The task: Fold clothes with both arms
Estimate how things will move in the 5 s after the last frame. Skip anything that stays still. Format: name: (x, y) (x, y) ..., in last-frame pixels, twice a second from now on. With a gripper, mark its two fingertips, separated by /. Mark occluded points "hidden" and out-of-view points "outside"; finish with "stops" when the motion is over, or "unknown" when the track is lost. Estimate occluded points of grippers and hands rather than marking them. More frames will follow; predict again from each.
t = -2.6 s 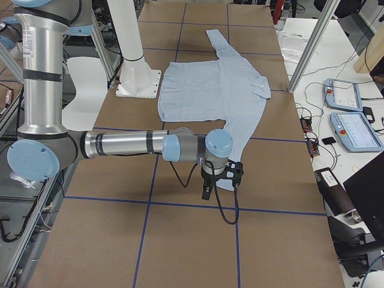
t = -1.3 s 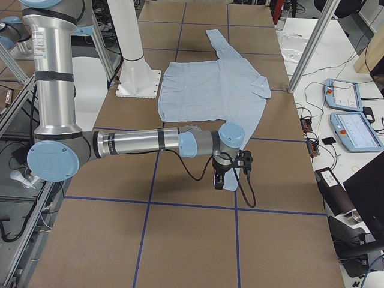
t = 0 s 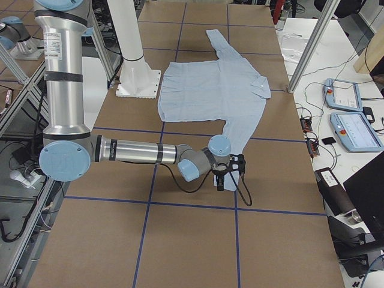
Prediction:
light blue shirt: (217, 98) (217, 98) (217, 98) (217, 98) (217, 98) (217, 98) (217, 98) (217, 97) (217, 96) (216, 94) (216, 90)
robot's right gripper: (220, 170)/(220, 187) (224, 171)/(225, 187) (223, 174)/(224, 188) (222, 176)/(222, 189) (221, 179)/(221, 190) (220, 181)/(221, 190) (220, 182)/(221, 189) (221, 183)/(221, 183) (227, 169)/(227, 170) (238, 128)/(238, 128) (244, 82)/(245, 82)

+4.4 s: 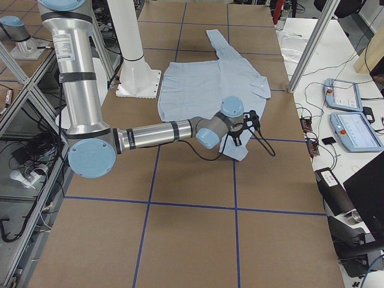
light blue shirt: (217, 95) (216, 91) (215, 87) stops
robot's left gripper: outside outside outside/(224, 0) outside/(223, 0) outside/(224, 2) outside/(224, 2) outside/(225, 2) (223, 3)/(224, 6) (217, 17)/(219, 20) (211, 24)/(213, 27) (209, 27)/(212, 31)
robot's right gripper: (236, 138)/(236, 138) (245, 90)/(245, 90) (242, 60)/(242, 60) (238, 53)/(238, 53) (235, 59)/(235, 59) (226, 60)/(229, 63) (223, 54)/(229, 62) (228, 55)/(233, 64) (232, 68)/(236, 78) (232, 73)/(236, 84) (232, 74)/(235, 84)

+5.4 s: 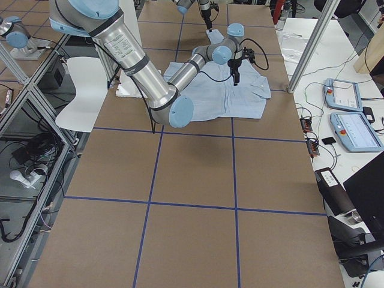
robot's left gripper: (208, 29)/(210, 33) (208, 30)/(209, 33) (207, 30)/(208, 32) (206, 30)/(208, 33) (207, 31)/(207, 32) (207, 31)/(207, 31) (208, 27)/(208, 27) (218, 28)/(218, 28) (232, 31)/(232, 31) (244, 41)/(244, 41) (240, 49)/(240, 49)
robot's right gripper: (232, 75)/(235, 85) (232, 75)/(235, 85) (232, 74)/(235, 85) (231, 75)/(235, 85) (232, 75)/(235, 85) (231, 76)/(235, 86) (231, 78)/(234, 89) (230, 87)/(232, 99) (231, 101)/(232, 114) (231, 108)/(233, 121) (231, 109)/(233, 121)

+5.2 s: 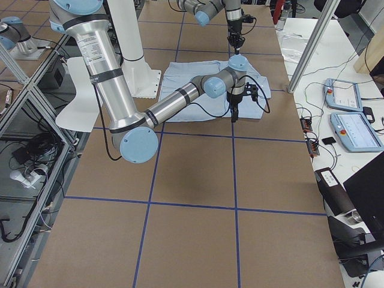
robot's left gripper: (237, 56)/(237, 56) (234, 67)/(234, 67) (225, 83)/(226, 84) (216, 87)/(221, 91) (212, 77)/(217, 81) (208, 65)/(212, 69) (206, 54)/(208, 58) stops
robot's right gripper: (231, 109)/(233, 122) (231, 109)/(233, 122) (231, 110)/(233, 122) (230, 107)/(232, 120) (224, 107)/(224, 121) (208, 102)/(208, 115) (187, 109)/(186, 121) (175, 113)/(174, 125) (171, 116)/(170, 126) (168, 116)/(166, 125) (166, 116)/(165, 124)

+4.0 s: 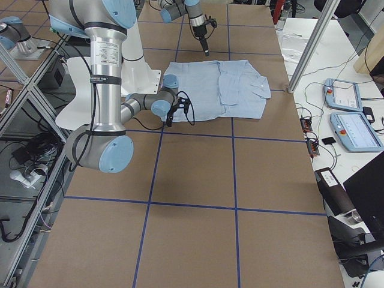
robot's left gripper: (205, 52)/(208, 57) (206, 52)/(208, 57) (205, 52)/(207, 56) (205, 52)/(207, 56) (205, 52)/(207, 56) (205, 52)/(207, 57) (205, 52)/(207, 57) (205, 52)/(207, 57) (197, 49)/(199, 54) (181, 56)/(184, 60) (175, 60)/(178, 65)
robot's right gripper: (172, 116)/(170, 126) (168, 116)/(166, 125) (166, 116)/(165, 124) (166, 117)/(165, 124) (166, 118)/(165, 124) (166, 118)/(165, 123) (166, 119)/(166, 120) (167, 118)/(167, 118) (172, 113)/(172, 113) (175, 111)/(175, 111) (175, 109)/(175, 109)

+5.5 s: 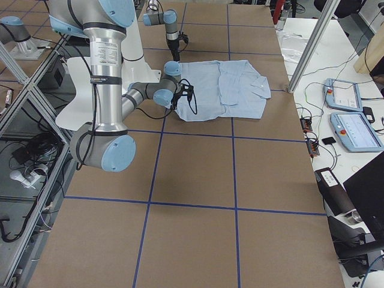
light blue shirt: (215, 90) (215, 90) (215, 90) (215, 90) (215, 90) (215, 90) (216, 90) (217, 90) (220, 89) (225, 88) (230, 88)
robot's left gripper: (175, 61)/(178, 66) (175, 62)/(177, 66) (174, 63)/(176, 66) (174, 63)/(175, 67) (173, 63)/(174, 67) (173, 64)/(174, 66) (173, 64)/(173, 64) (175, 62)/(175, 62) (183, 58)/(183, 58) (193, 53)/(193, 53) (205, 47)/(205, 47)
robot's right gripper: (175, 109)/(175, 109) (175, 109)/(175, 109) (176, 109)/(176, 109) (176, 109)/(176, 109) (176, 109)/(176, 109) (177, 110)/(177, 110) (177, 109)/(177, 110) (180, 109)/(180, 110) (184, 107)/(184, 107) (193, 103)/(193, 104) (212, 97)/(212, 97)

